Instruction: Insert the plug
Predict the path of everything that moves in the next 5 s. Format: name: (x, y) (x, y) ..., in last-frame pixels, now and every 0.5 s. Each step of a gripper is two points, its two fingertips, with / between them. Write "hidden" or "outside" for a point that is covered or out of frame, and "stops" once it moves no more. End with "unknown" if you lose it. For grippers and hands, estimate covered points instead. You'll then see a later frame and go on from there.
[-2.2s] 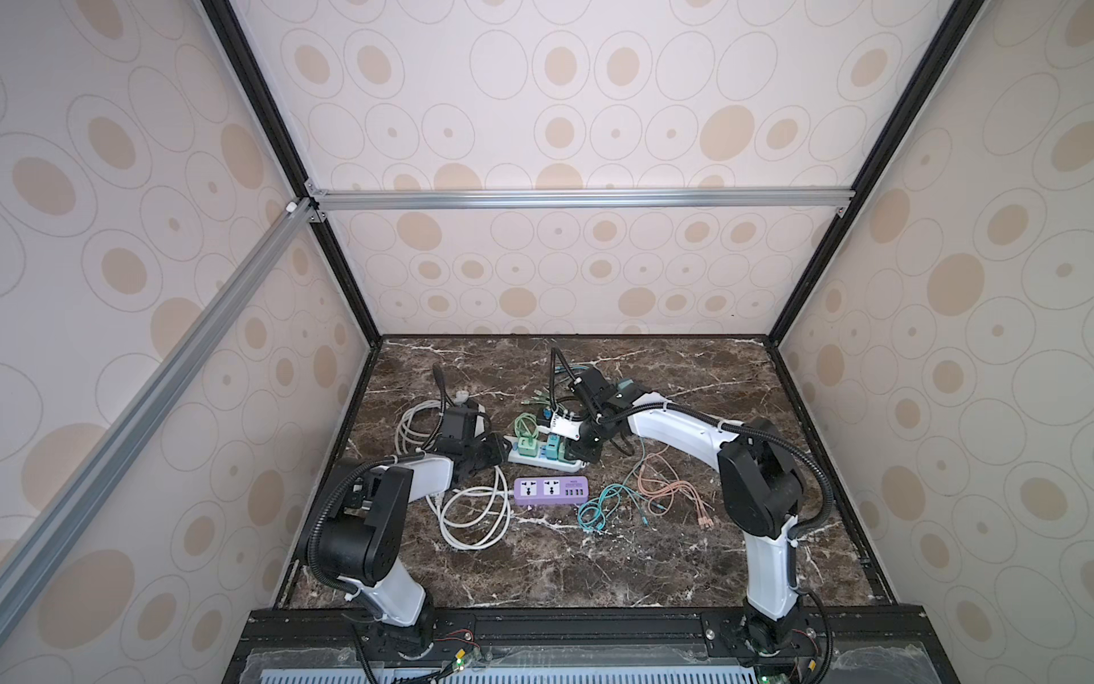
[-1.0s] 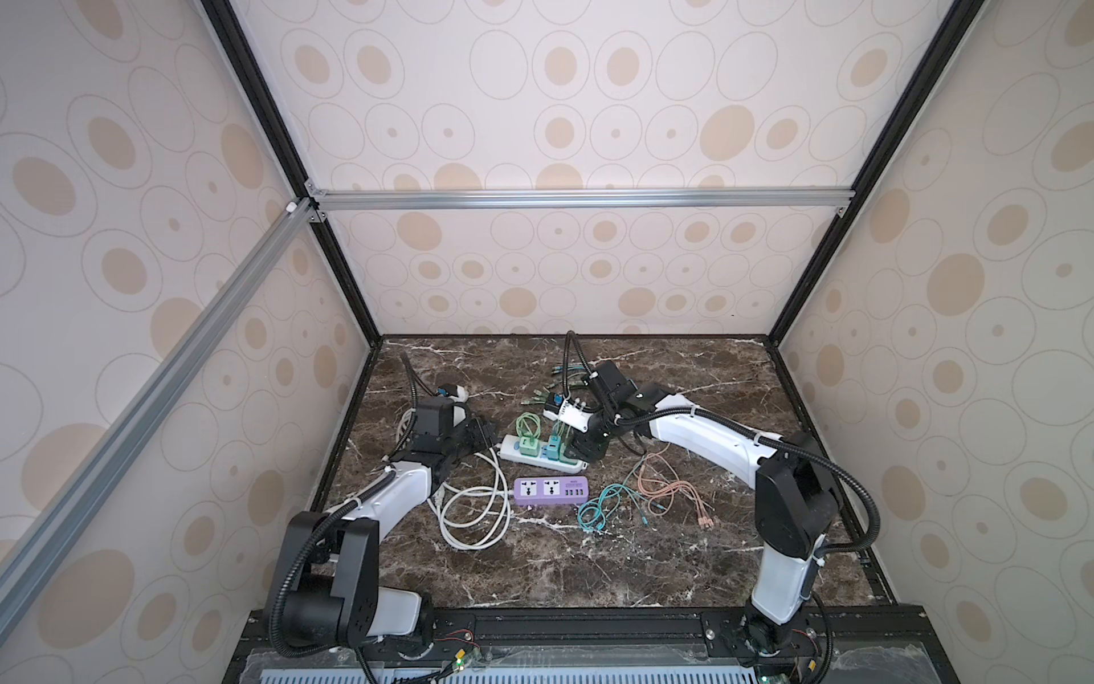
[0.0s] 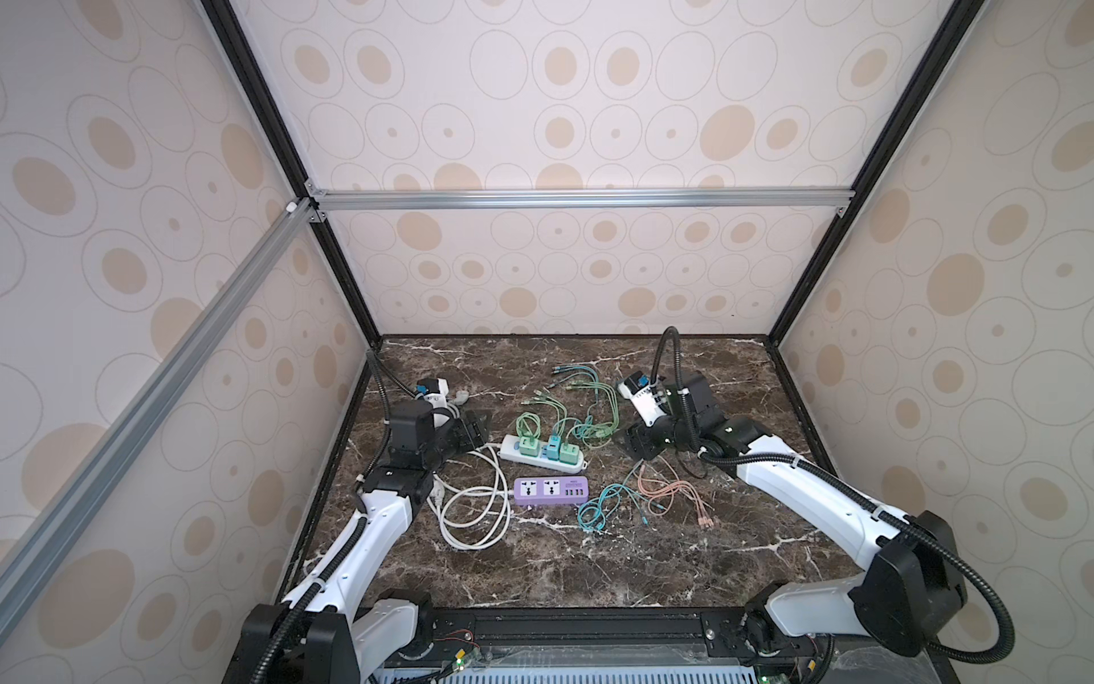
pink charger plug: hidden hidden hidden hidden hidden hidden hidden hidden hidden (651, 394) (616, 398)
robot's left gripper: (460, 421)/(489, 413) (458, 426)/(488, 419) (457, 428)/(487, 422) (456, 429)/(486, 424) (456, 432)/(487, 426) (455, 432)/(485, 426) (453, 434)/(484, 429) (452, 435)/(484, 429) (457, 436)/(488, 431) (481, 432)/(507, 430) (502, 421)/(520, 423)
robot's right gripper: (612, 437)/(633, 421) (676, 406)/(708, 413) (691, 419)/(717, 437) (691, 421)/(714, 442) (693, 406)/(714, 429) (703, 404)/(721, 426) (708, 402)/(722, 421) (711, 408)/(722, 419) (698, 411)/(712, 417) (640, 397)/(653, 390) (609, 412)/(619, 396)

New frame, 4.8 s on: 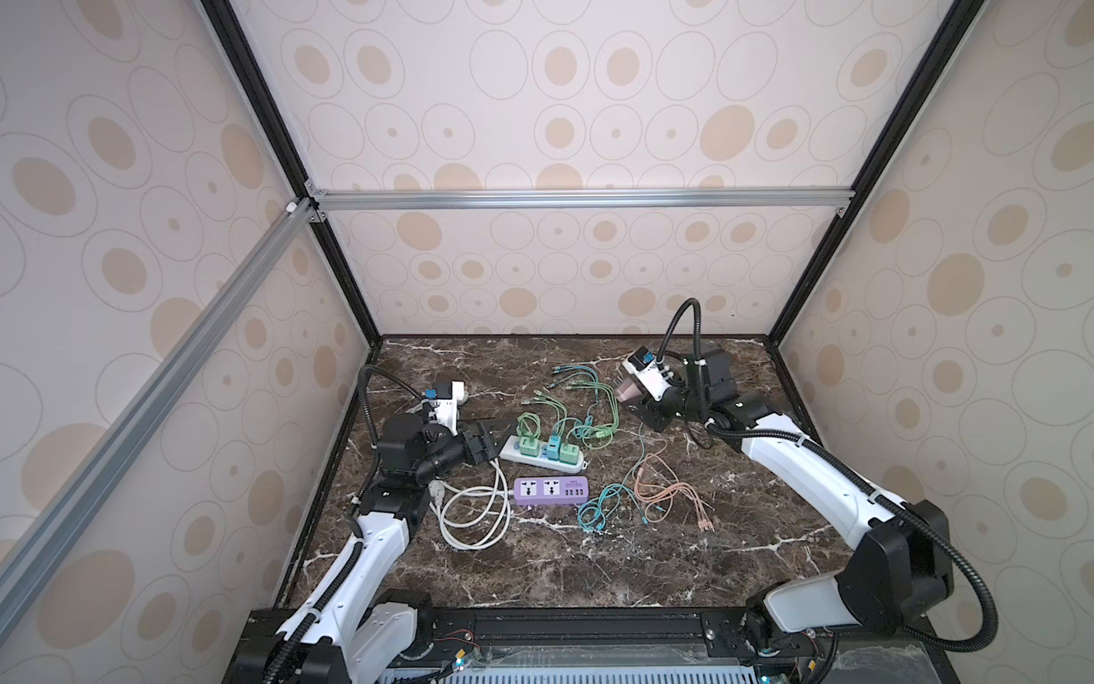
pink charger plug: (627, 392) (598, 407) (573, 417) (556, 426) (552, 429) (551, 431) (549, 429) (550, 421) (552, 407) (549, 385) (552, 382)
pink cable: (668, 486) (665, 486) (658, 486) (648, 489) (644, 489) (644, 491) (644, 491) (644, 491) (638, 482) (619, 448) (615, 430)
robot's left gripper: (496, 421)/(515, 421) (524, 428)/(540, 433) (544, 434)/(558, 441) (547, 434)/(559, 440) (549, 434)/(558, 439) (550, 435)/(557, 439) (551, 433)/(557, 436) (549, 430)/(555, 433) (543, 411)/(550, 413) (540, 390)/(546, 393) (545, 386)/(549, 391)
robot's right gripper: (622, 403)/(633, 391) (596, 419)/(603, 401) (577, 433)/(582, 413) (560, 443)/(564, 423) (559, 443)/(562, 423) (558, 445)/(561, 424) (558, 442)/(561, 422) (555, 442)/(567, 407) (568, 437)/(586, 407) (545, 446)/(556, 426) (562, 419)/(568, 402)

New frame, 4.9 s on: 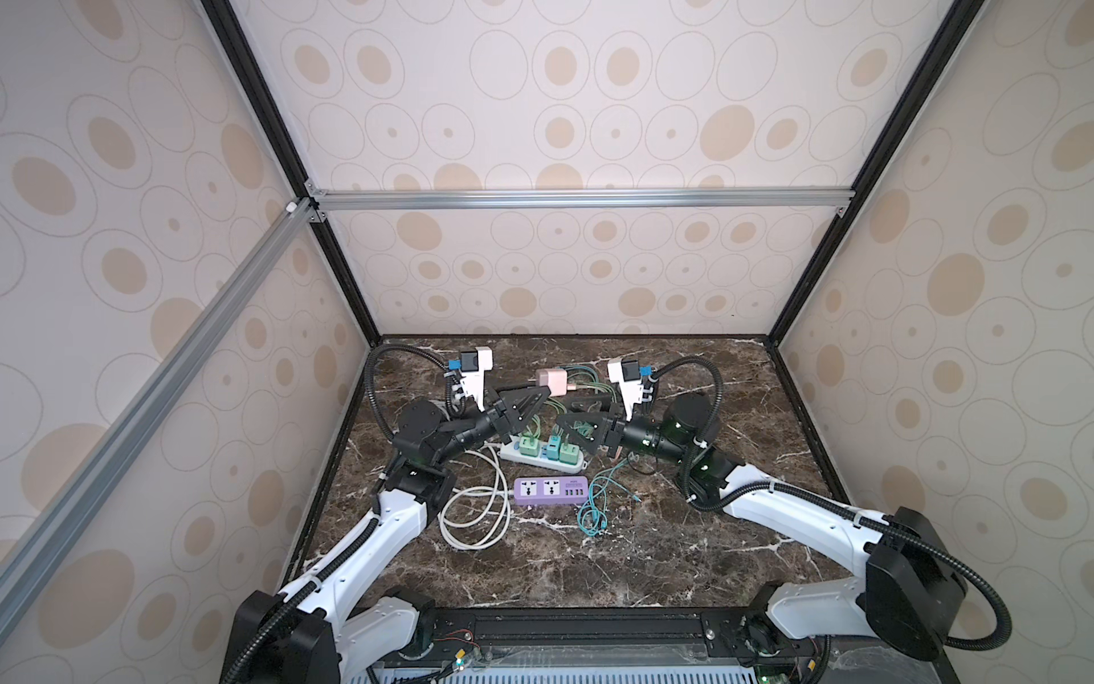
pink charger plug: (552, 381) (554, 386) (552, 388) (551, 388) (550, 390) (549, 391) (559, 406) (566, 417) (573, 428) (558, 455) (539, 473)
pink cable: (615, 431) (612, 424) (611, 426) (595, 433) (593, 436) (595, 438) (611, 445) (615, 449) (619, 452) (615, 455) (608, 458)
robot's left gripper: (544, 385)/(548, 390) (547, 390)/(549, 396) (546, 392)/(548, 399) (546, 393)/(548, 400) (547, 393)/(549, 400) (548, 393)/(550, 404) (531, 417)/(545, 432) (509, 442)/(529, 444) (501, 472)/(518, 469) (498, 494)/(510, 490) (501, 496)/(512, 492)
robot's right gripper: (560, 424)/(567, 407) (563, 418)/(563, 402) (564, 411)/(563, 397) (564, 403)/(563, 391) (557, 403)/(556, 394) (555, 404)/(555, 397) (563, 414)/(566, 407) (579, 419)/(585, 411) (583, 433)/(588, 424) (556, 463)/(559, 454) (539, 480)/(540, 470)

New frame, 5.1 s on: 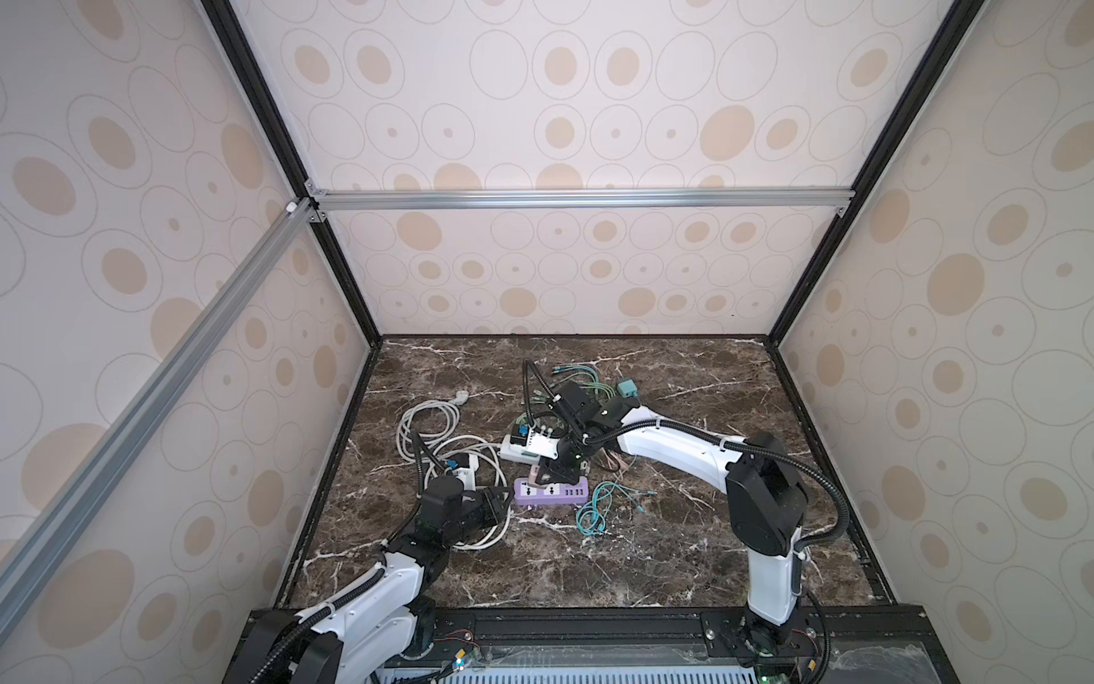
robot's left gripper: (503, 495)/(513, 491) (506, 498)/(514, 495) (507, 502)/(515, 500) (510, 502)/(517, 500) (514, 499)/(519, 497) (514, 498)/(519, 497) (515, 498)/(519, 497) (516, 497)/(520, 495) (516, 491)/(521, 490) (508, 473)/(518, 470) (492, 468)/(513, 462)
robot's right gripper: (536, 481)/(537, 471) (528, 483)/(528, 473) (527, 477)/(527, 467) (527, 482)/(527, 472) (526, 482)/(526, 471) (527, 481)/(526, 471) (526, 482)/(526, 472) (527, 481)/(528, 471) (537, 488)/(540, 467) (555, 487)/(561, 463) (593, 417)/(610, 402)

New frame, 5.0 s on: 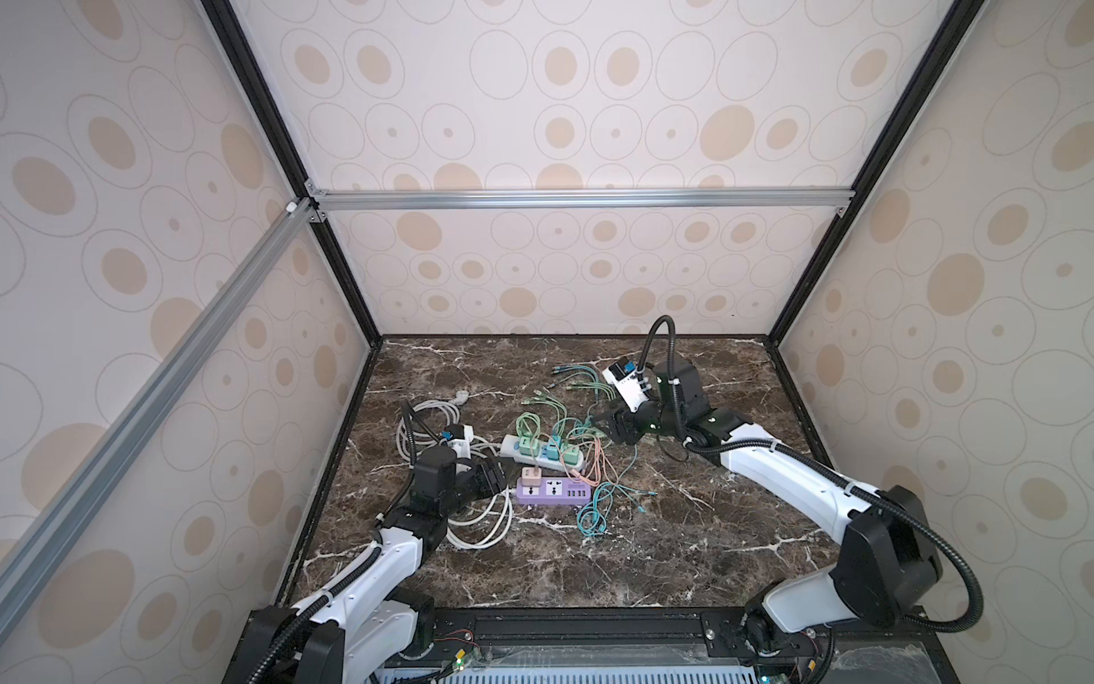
teal charger plug: hidden (627, 390) (627, 390) hidden hidden hidden hidden (646, 352) (629, 340) (598, 389) (568, 425)
teal cable: (603, 504) (603, 504) (603, 504) (603, 504) (603, 504) (603, 504) (610, 506) (626, 494) (636, 475) (631, 469) (623, 475)
robot's left gripper: (493, 467)/(513, 461) (480, 459)/(506, 453) (476, 461)/(504, 453) (472, 459)/(501, 452) (470, 458)/(499, 452) (467, 458)/(498, 452) (477, 452)/(508, 447) (502, 444)/(527, 448) (512, 440)/(532, 447) (525, 433)/(538, 444) (534, 433)/(542, 441)
robot's right gripper: (591, 422)/(607, 406) (617, 387)/(638, 377) (619, 389)/(638, 381) (618, 387)/(636, 381) (617, 388)/(633, 384) (618, 390)/(631, 387) (629, 399)/(640, 394) (641, 360)/(655, 351) (626, 345)/(639, 330) (596, 398)/(604, 378) (567, 427)/(571, 406)

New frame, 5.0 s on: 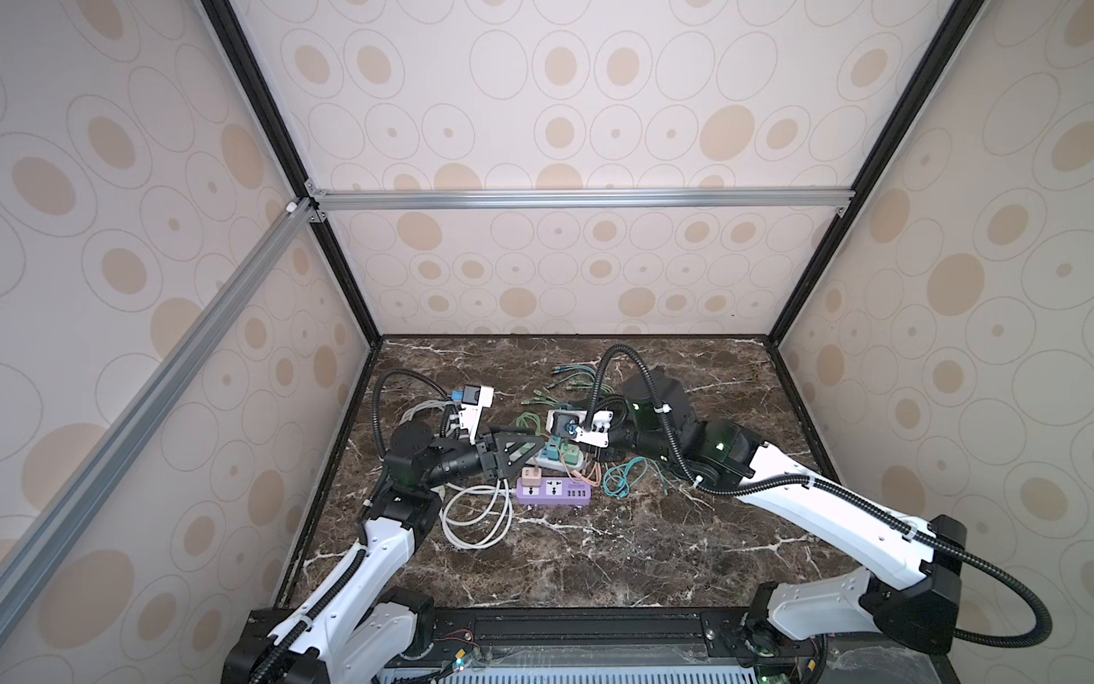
teal charger plug: (566, 427) (542, 451) (537, 455) (535, 453) (535, 450) (544, 426) (537, 414) (532, 416) (528, 417) stops
teal cable: (622, 475) (617, 482) (615, 482) (614, 482) (614, 482) (612, 477) (609, 479) (606, 478) (599, 482) (589, 490) (579, 498)
robot's left gripper: (534, 433)/(542, 441) (535, 435)/(541, 441) (536, 436)/(541, 441) (538, 437)/(541, 441) (537, 435)/(540, 437) (534, 427)/(538, 429) (527, 415)/(531, 419) (525, 418)/(527, 424) (520, 421)/(522, 428) stops
robot's right gripper: (566, 429)/(569, 408) (548, 452)/(548, 431) (544, 453)/(545, 432) (542, 448)/(543, 427) (542, 448)/(545, 424) (572, 438)/(593, 401) (568, 447)/(579, 428) (545, 433)/(550, 418) (538, 433)/(538, 420) stops

